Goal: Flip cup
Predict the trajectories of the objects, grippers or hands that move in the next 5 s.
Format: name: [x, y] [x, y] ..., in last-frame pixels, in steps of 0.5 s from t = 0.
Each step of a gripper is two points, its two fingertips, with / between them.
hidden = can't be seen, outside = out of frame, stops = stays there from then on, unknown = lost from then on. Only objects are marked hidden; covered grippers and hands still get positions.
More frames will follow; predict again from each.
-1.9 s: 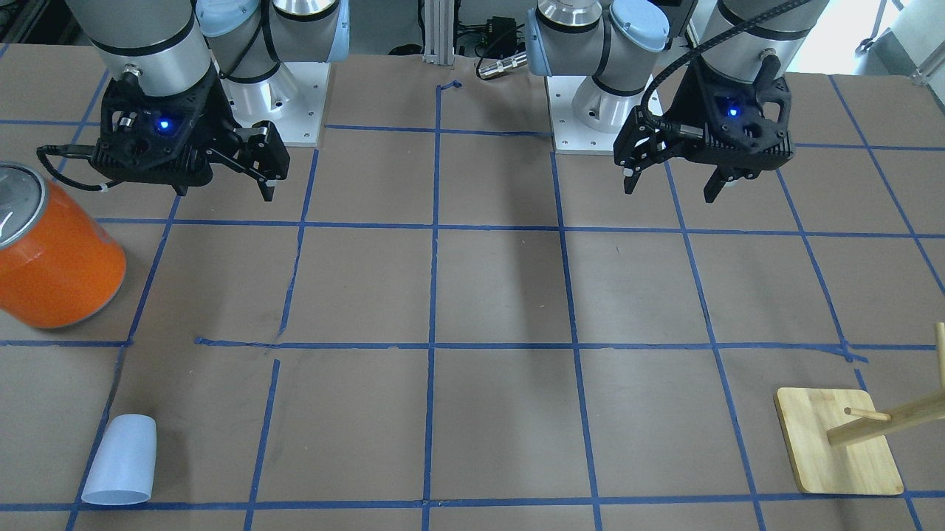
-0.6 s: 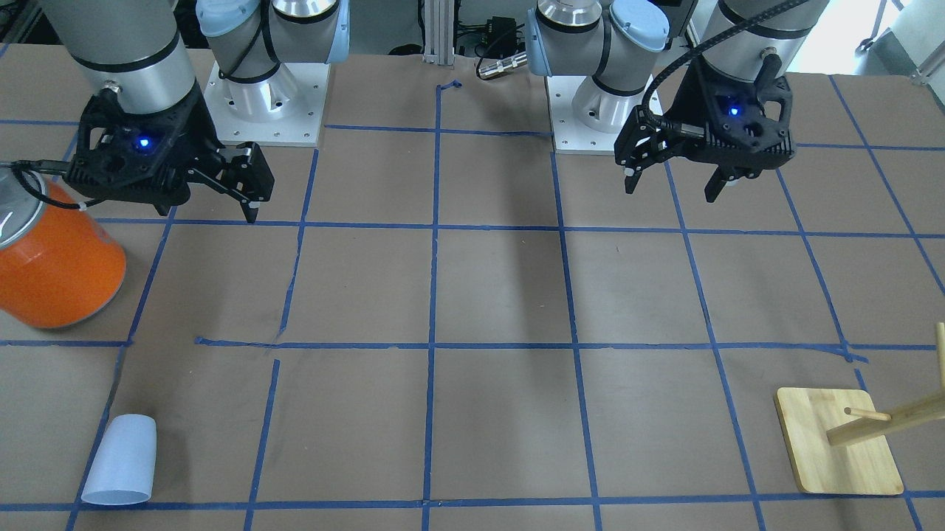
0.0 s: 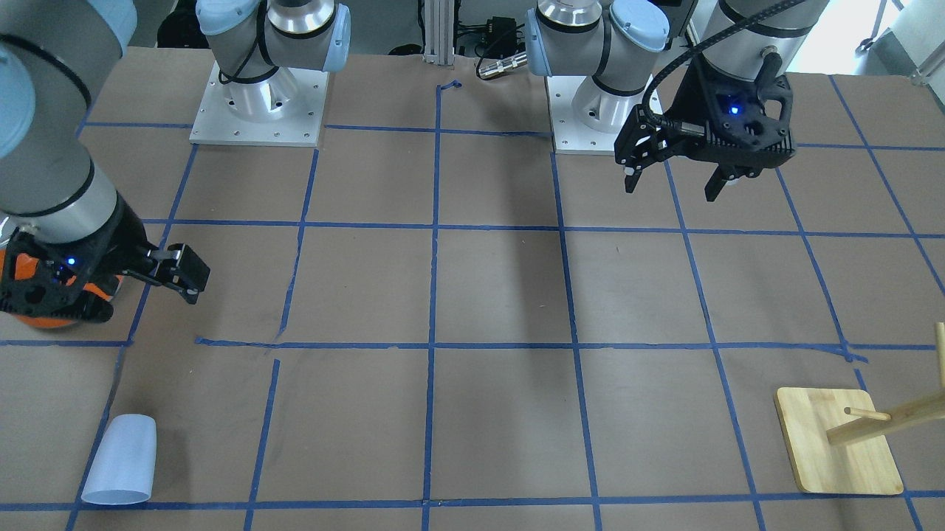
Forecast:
pale blue cup: [121, 460] [121, 460] [121, 460] [120, 461] [118, 464] [175, 465] [273, 465] [368, 458] [437, 414] [474, 397] [480, 391]
robot's right gripper: [194, 298]/[119, 291] [170, 404]/[98, 402] [162, 439]/[92, 439] [153, 453]/[85, 453] [156, 467]/[91, 467] [155, 476]/[98, 478] [268, 466]/[209, 486] [380, 434]/[342, 471] [450, 400]/[441, 441] [477, 387]/[482, 426] [490, 378]/[497, 417]

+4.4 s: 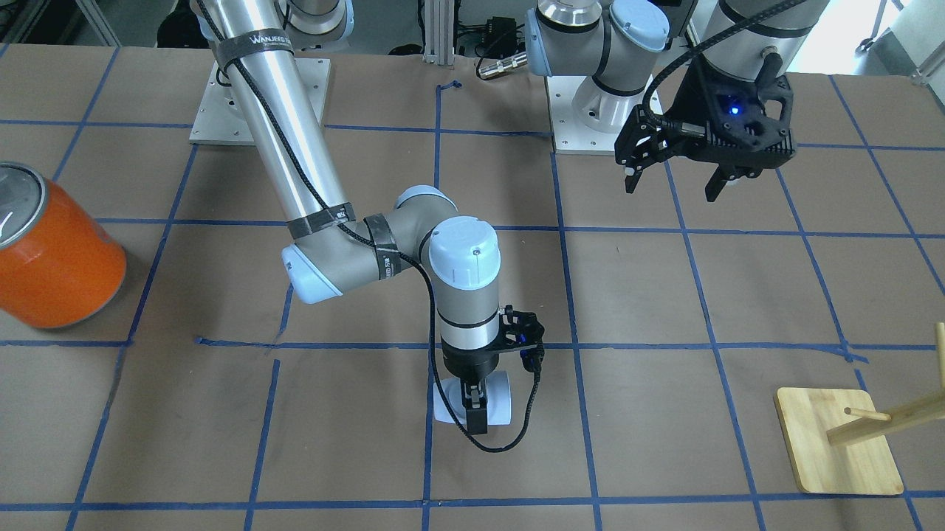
pale blue cup: [472, 398] [479, 392] [485, 385] [490, 381] [490, 382] [490, 380] [490, 371] [490, 372] [488, 374] [485, 376] [502, 387]
robot's left gripper: [703, 198]/[630, 191] [703, 199]/[630, 191] [706, 198]/[632, 191] [704, 198]/[631, 191] [707, 198]/[633, 190] [706, 234]/[633, 227] [645, 320]/[582, 308] [571, 358]/[522, 347] [524, 358]/[484, 349] [503, 369]/[469, 361] [485, 370]/[476, 369]
robot's right gripper: [473, 389]/[476, 428] [488, 380]/[495, 418] [494, 374]/[501, 412] [490, 358]/[495, 405] [486, 352]/[485, 403] [386, 360]/[344, 413] [256, 343]/[180, 366] [202, 268]/[122, 272] [211, 204]/[133, 204] [223, 197]/[146, 195] [216, 195]/[138, 192]

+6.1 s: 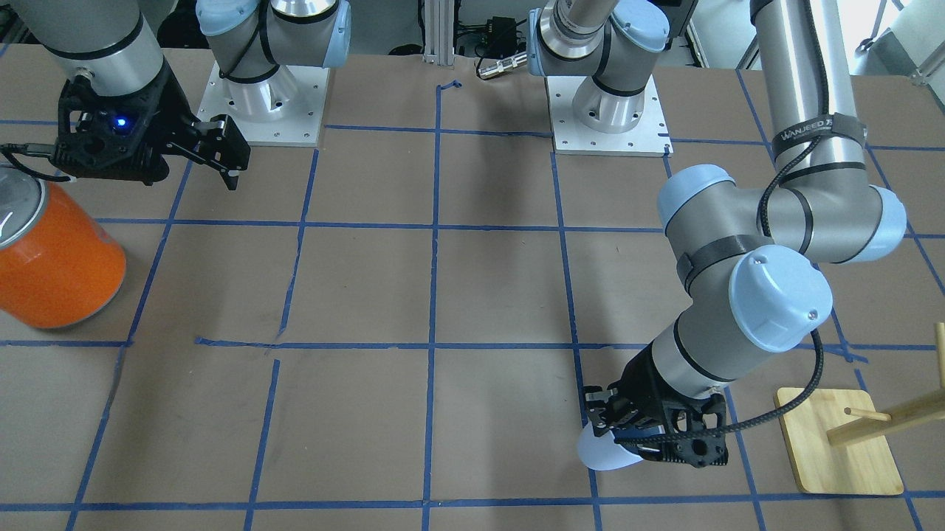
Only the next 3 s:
pale blue cup: [611, 444] [636, 437] [661, 430] [675, 424] [679, 420] stops
robot's left gripper: [598, 430]/[595, 430] [646, 425]/[643, 424] [657, 415]/[654, 414] [677, 414]/[647, 408] [701, 370]/[633, 355] [709, 260]/[632, 247] [681, 210]/[607, 205]
robot's right gripper: [232, 185]/[156, 180] [229, 183]/[153, 178] [232, 165]/[155, 160] [263, 161]/[186, 160] [265, 166]/[187, 168] [253, 174]/[174, 174] [247, 177]/[167, 176]

